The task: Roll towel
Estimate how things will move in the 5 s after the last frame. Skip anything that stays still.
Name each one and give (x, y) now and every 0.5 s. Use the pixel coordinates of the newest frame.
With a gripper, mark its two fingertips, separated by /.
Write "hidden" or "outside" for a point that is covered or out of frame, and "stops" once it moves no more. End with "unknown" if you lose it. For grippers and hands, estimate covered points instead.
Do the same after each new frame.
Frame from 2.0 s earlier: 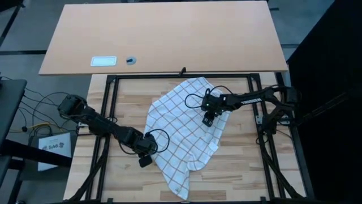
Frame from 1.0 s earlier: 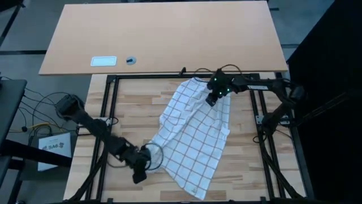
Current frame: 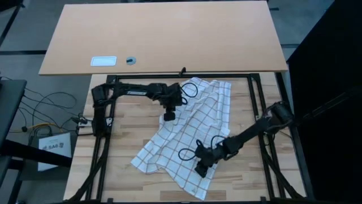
white checkered towel: (189, 138) (188, 139) (186, 139) (184, 140) (185, 140) (185, 140) (186, 140) (186, 140) (183, 139) (180, 137) (177, 136)
robot's left gripper: (175, 110)/(175, 110) (167, 102)/(167, 102) (161, 102)/(161, 102) (166, 91)/(166, 91) (165, 90)/(165, 90) (157, 92)/(157, 92) (175, 89)/(175, 89) (172, 93)/(172, 93) (159, 91)/(159, 91) (157, 79)/(157, 79) (162, 85)/(162, 85)
robot's right gripper: (195, 169)/(196, 166) (201, 183)/(203, 180) (203, 169)/(205, 165) (202, 104)/(205, 102) (208, 99)/(211, 97) (215, 99)/(218, 97) (213, 99)/(215, 97) (213, 100)/(216, 98) (217, 104)/(219, 101) (205, 95)/(207, 92) (197, 119)/(198, 115)

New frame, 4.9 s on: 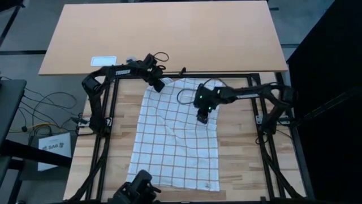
robot's left gripper: (163, 87)/(163, 87) (154, 81)/(154, 81) (165, 86)/(165, 86) (155, 82)/(155, 82) (161, 83)/(161, 83) (142, 120)/(142, 122) (133, 168)/(133, 172) (134, 185)/(133, 189) (139, 182)/(139, 185) (140, 184)/(140, 187) (142, 184)/(142, 188)
robot's right gripper: (197, 115)/(198, 112) (204, 127)/(205, 124) (203, 126)/(204, 122) (206, 132)/(207, 128) (199, 127)/(200, 123) (196, 138)/(196, 130) (209, 175)/(210, 165) (209, 193)/(209, 183) (206, 198)/(207, 188) (206, 199)/(207, 189) (205, 200)/(206, 191)

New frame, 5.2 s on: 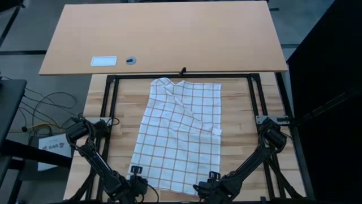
white checkered towel: (177, 138) (177, 138) (176, 139) (177, 142) (178, 146) (179, 146) (178, 136) (178, 131) (178, 127) (179, 125) (180, 122)
robot's left gripper: (143, 184)/(142, 188) (144, 183)/(143, 186) (144, 184)/(144, 184) (141, 188)/(141, 188) (139, 199)/(139, 199) (142, 189)/(142, 189) (140, 139)/(140, 139) (140, 125)/(140, 125) (144, 109)/(144, 109) (149, 101)/(149, 101) (149, 95)/(149, 95)
robot's right gripper: (205, 199)/(207, 190) (207, 198)/(208, 189) (208, 195)/(208, 194) (214, 195)/(214, 195) (222, 198)/(222, 198) (228, 179)/(228, 179) (219, 142)/(219, 141) (213, 116)/(213, 116) (213, 101)/(213, 101) (210, 99)/(210, 99) (210, 92)/(210, 92)

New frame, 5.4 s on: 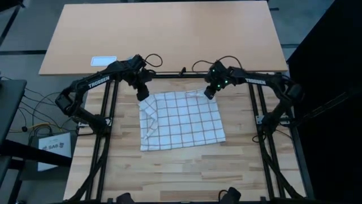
robot's left gripper: (148, 90)/(149, 92) (149, 104)/(150, 107) (150, 112)/(149, 117) (152, 114)/(151, 118) (152, 114)/(152, 114) (140, 109)/(140, 109) (137, 105)/(137, 106) (140, 98)/(141, 103) (141, 95)/(144, 99) (142, 91)/(144, 95) (142, 95)/(145, 98)
robot's right gripper: (205, 92)/(207, 90) (206, 102)/(208, 97) (204, 110)/(206, 105) (204, 109)/(205, 104) (204, 109)/(206, 104) (205, 110)/(206, 105) (205, 110)/(206, 105) (204, 107)/(205, 102) (205, 109)/(207, 104) (208, 113)/(210, 109) (208, 113)/(211, 109)

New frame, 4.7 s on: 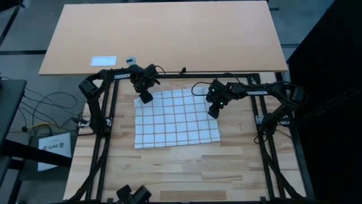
robot's left gripper: (141, 93)/(143, 97) (143, 95)/(146, 98) (143, 97)/(145, 99) (145, 95)/(145, 95) (146, 92)/(146, 92) (147, 92)/(147, 92) (148, 84)/(148, 84) (147, 91)/(148, 93) (146, 98)/(146, 99) (145, 91)/(146, 92) (143, 90)/(143, 92)
robot's right gripper: (208, 113)/(210, 109) (208, 113)/(210, 109) (208, 113)/(211, 109) (208, 113)/(211, 109) (203, 118)/(204, 114) (200, 129)/(201, 124) (202, 134)/(202, 130) (196, 120)/(197, 115) (177, 98)/(179, 95) (182, 97)/(184, 94) (194, 97)/(195, 94)

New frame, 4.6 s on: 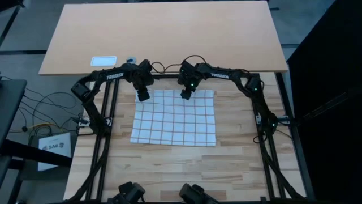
robot's left gripper: (144, 91)/(145, 93) (143, 90)/(144, 92) (143, 90)/(144, 92) (143, 91)/(144, 93) (143, 94)/(144, 96) (146, 89)/(146, 90) (142, 83)/(142, 83) (143, 98)/(143, 99) (142, 112)/(142, 113) (139, 128)/(140, 129) (153, 120)/(153, 122)
robot's right gripper: (183, 98)/(185, 95) (196, 95)/(197, 92) (197, 95)/(197, 91) (197, 96)/(198, 91) (197, 96)/(198, 91) (197, 96)/(198, 91) (197, 96)/(198, 91) (200, 100)/(201, 96) (200, 120)/(201, 116) (203, 118)/(204, 114) (209, 120)/(209, 115)

